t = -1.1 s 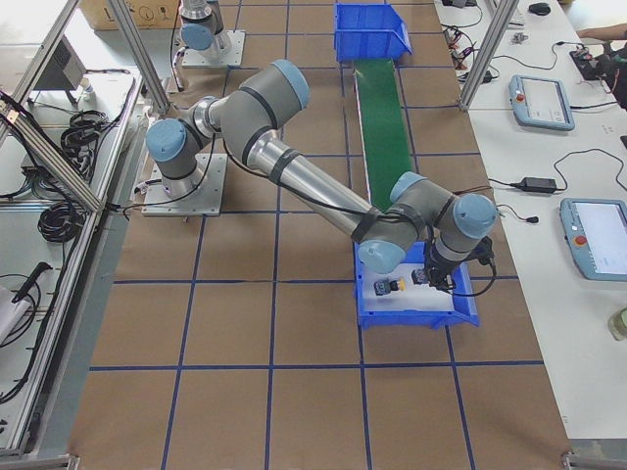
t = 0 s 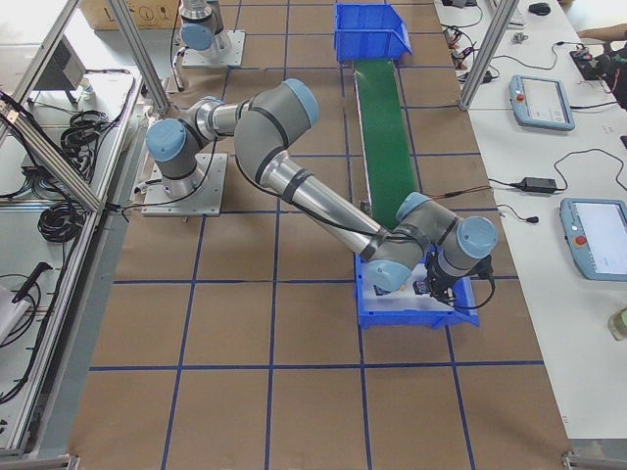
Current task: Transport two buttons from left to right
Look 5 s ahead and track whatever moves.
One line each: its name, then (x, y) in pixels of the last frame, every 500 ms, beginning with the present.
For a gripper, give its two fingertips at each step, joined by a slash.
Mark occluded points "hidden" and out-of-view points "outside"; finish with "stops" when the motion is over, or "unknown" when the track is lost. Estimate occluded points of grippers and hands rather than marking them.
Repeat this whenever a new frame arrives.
robot's right gripper: (429, 282)/(434, 295) (429, 282)/(434, 295) (429, 281)/(434, 295) (430, 278)/(435, 294) (431, 262)/(437, 279) (428, 203)/(437, 222) (421, 115)/(436, 141) (383, 62)/(392, 87) (328, 56)/(335, 80) (315, 53)/(319, 74) (327, 51)/(329, 70)

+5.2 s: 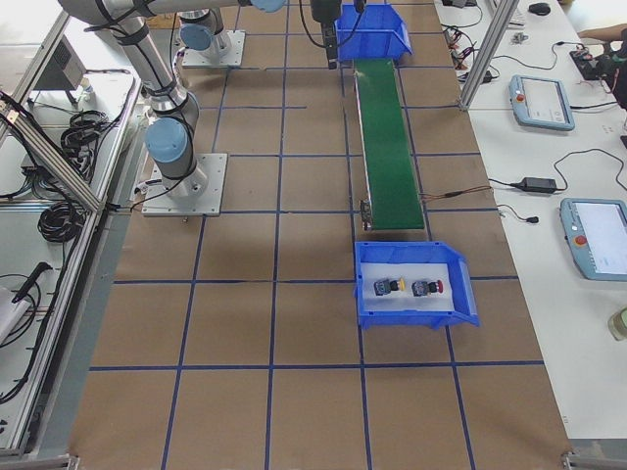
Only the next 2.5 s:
robot's right gripper: (331, 50)/(334, 69) (345, 50)/(350, 68) (349, 56)/(354, 74) (342, 57)/(347, 76) (337, 54)/(341, 74) (337, 55)/(341, 74)

